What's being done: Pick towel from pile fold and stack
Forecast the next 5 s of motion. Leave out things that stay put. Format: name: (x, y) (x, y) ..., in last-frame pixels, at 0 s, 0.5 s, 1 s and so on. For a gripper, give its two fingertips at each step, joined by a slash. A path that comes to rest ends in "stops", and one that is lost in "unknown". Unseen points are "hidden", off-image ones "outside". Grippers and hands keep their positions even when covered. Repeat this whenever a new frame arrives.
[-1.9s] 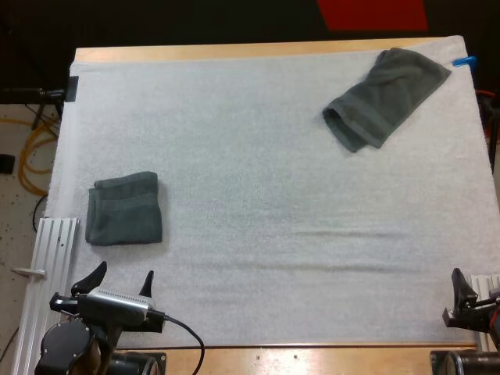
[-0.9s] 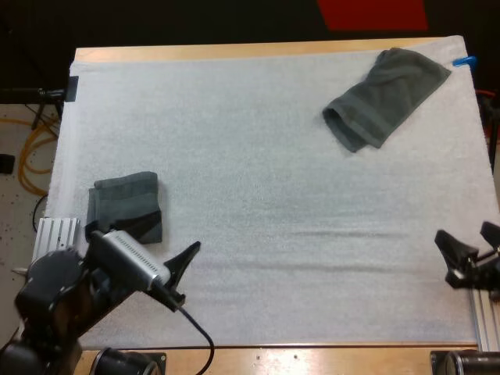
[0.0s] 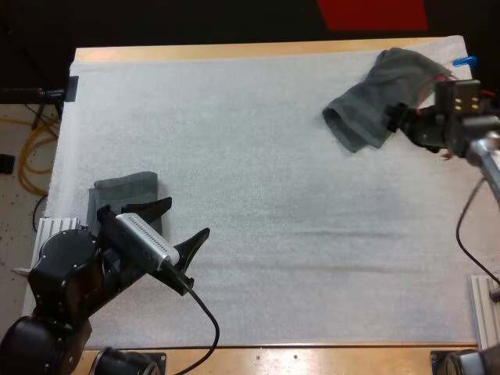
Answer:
dark grey towel: (386, 98) (386, 98) (386, 97) (387, 91) (412, 107) (330, 161) (282, 204) (280, 208) (280, 208) (280, 208) (292, 200)
robot's right gripper: (389, 121)/(423, 126) (366, 121)/(390, 137) (367, 122)/(379, 133) (378, 113)/(380, 114) (416, 73)/(419, 73) (321, 158)/(324, 157) (261, 197)/(290, 171) (326, 161)/(362, 148) (322, 187)/(353, 180) (322, 189)/(338, 187) (353, 146)/(354, 145)

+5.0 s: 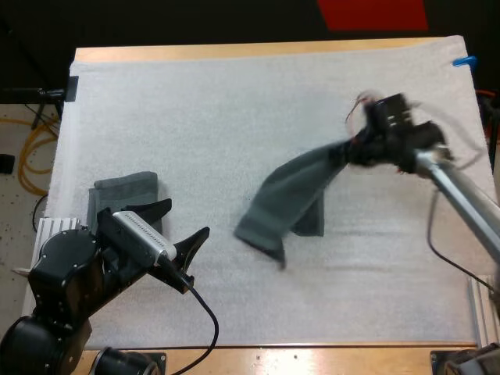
dark grey towel: (292, 200) (405, 105) (342, 185) (302, 233) (302, 234) (302, 234) (302, 234) (302, 233) (306, 212) (318, 162) (270, 220)
robot's left gripper: (172, 207)/(205, 229) (172, 207)/(205, 229) (172, 207)/(205, 229) (172, 207)/(205, 229) (172, 208)/(205, 230) (172, 212)/(205, 234) (172, 228)/(204, 247) stops
robot's right gripper: (353, 146)/(354, 145) (413, 59)/(414, 59) (276, 220)/(276, 220) (244, 260)/(250, 250) (264, 229)/(291, 200) (298, 193)/(318, 170) (295, 190)/(311, 173) (304, 198)/(310, 191) (316, 149)/(317, 148) (312, 118)/(313, 117) (237, 232)/(254, 211)

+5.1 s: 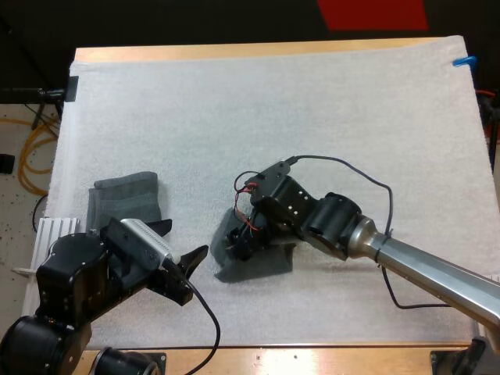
dark grey towel: (258, 237) (258, 237) (258, 237) (257, 237) (267, 221) (310, 159) (314, 182) (283, 193) (271, 209) (286, 229) (301, 239)
robot's left gripper: (172, 228)/(204, 247) (172, 227)/(204, 247) (172, 227)/(204, 248) (172, 226)/(204, 247) (172, 226)/(204, 247) (172, 226)/(204, 247) (172, 224)/(204, 245) (172, 223)/(204, 245) (172, 223)/(204, 245) (177, 220)/(209, 243) (227, 231)/(254, 250)
robot's right gripper: (232, 238)/(256, 208) (277, 198)/(301, 181) (298, 243)/(318, 228) (286, 243)/(299, 235) (290, 226)/(291, 225) (337, 97)/(338, 97) (311, 203)/(312, 203) (253, 211)/(254, 210) (232, 249)/(232, 249) (330, 276)/(330, 276) (374, 298)/(374, 297)

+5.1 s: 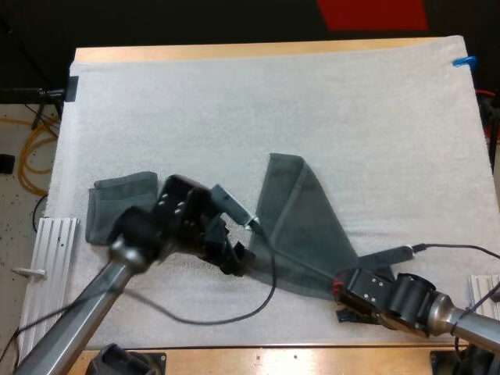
dark grey towel: (304, 241) (305, 242) (306, 242) (276, 228) (267, 214) (279, 236) (282, 251) (283, 247) (272, 214) (267, 204) (267, 204)
robot's left gripper: (232, 235)/(258, 253) (247, 258)/(271, 274) (259, 269)/(261, 270) (258, 220)/(259, 221) (236, 192)/(238, 192) (219, 222)/(220, 223) (222, 261)/(224, 262) (227, 216)/(229, 217) (220, 154)/(222, 154) (215, 138)/(218, 138) (200, 106)/(225, 108)
robot's right gripper: (377, 299)/(378, 298) (377, 297)/(377, 296) (377, 293)/(377, 293) (374, 243)/(375, 243) (334, 209)/(335, 209) (355, 217)/(356, 217) (375, 257)/(376, 257) (356, 225)/(356, 225) (333, 145)/(334, 145) (321, 140)/(323, 140) (321, 91)/(354, 87)

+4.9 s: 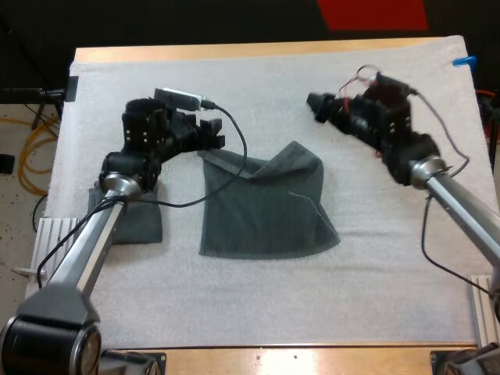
dark grey towel: (267, 204) (267, 204) (267, 204) (267, 204) (267, 204) (267, 204) (271, 206) (284, 215) (295, 222) (294, 222) (294, 217)
robot's left gripper: (204, 113)/(228, 114) (178, 119)/(206, 124) (171, 185)/(199, 191) (182, 219)/(208, 223) (184, 222)/(209, 225) (187, 223)/(211, 226) (190, 223)/(214, 227) (214, 233)/(235, 240) (241, 254)/(264, 260) (243, 257)/(258, 260) (253, 248)/(254, 248)
robot's right gripper: (315, 99)/(347, 95) (344, 119)/(382, 104) (355, 179)/(390, 165) (340, 219)/(369, 209) (332, 236)/(347, 233) (331, 237)/(344, 235) (354, 236)/(355, 236) (376, 256)/(377, 256) (377, 265)/(378, 265) (371, 262)/(372, 262) (366, 255)/(367, 255)

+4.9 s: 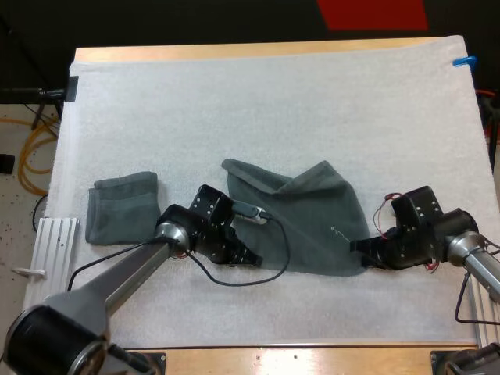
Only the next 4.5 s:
dark grey towel: (294, 222) (296, 197) (304, 207) (307, 257) (307, 255) (301, 240) (295, 226) (295, 224) (295, 222) (295, 220)
robot's left gripper: (252, 254)/(253, 255) (251, 167)/(251, 167) (253, 197)/(253, 198) (233, 242)/(233, 243) (243, 210)/(244, 210) (242, 164)/(242, 164) (250, 164)/(251, 165) (242, 129)/(263, 135) (200, 95)/(225, 102) (169, 159)/(196, 168)
robot's right gripper: (369, 260)/(370, 259) (378, 167)/(379, 167) (368, 190)/(370, 190) (387, 248)/(388, 247) (361, 221)/(362, 221) (355, 179)/(356, 179) (355, 174)/(359, 174) (355, 110)/(380, 111) (373, 115)/(404, 109) (405, 173)/(439, 167)

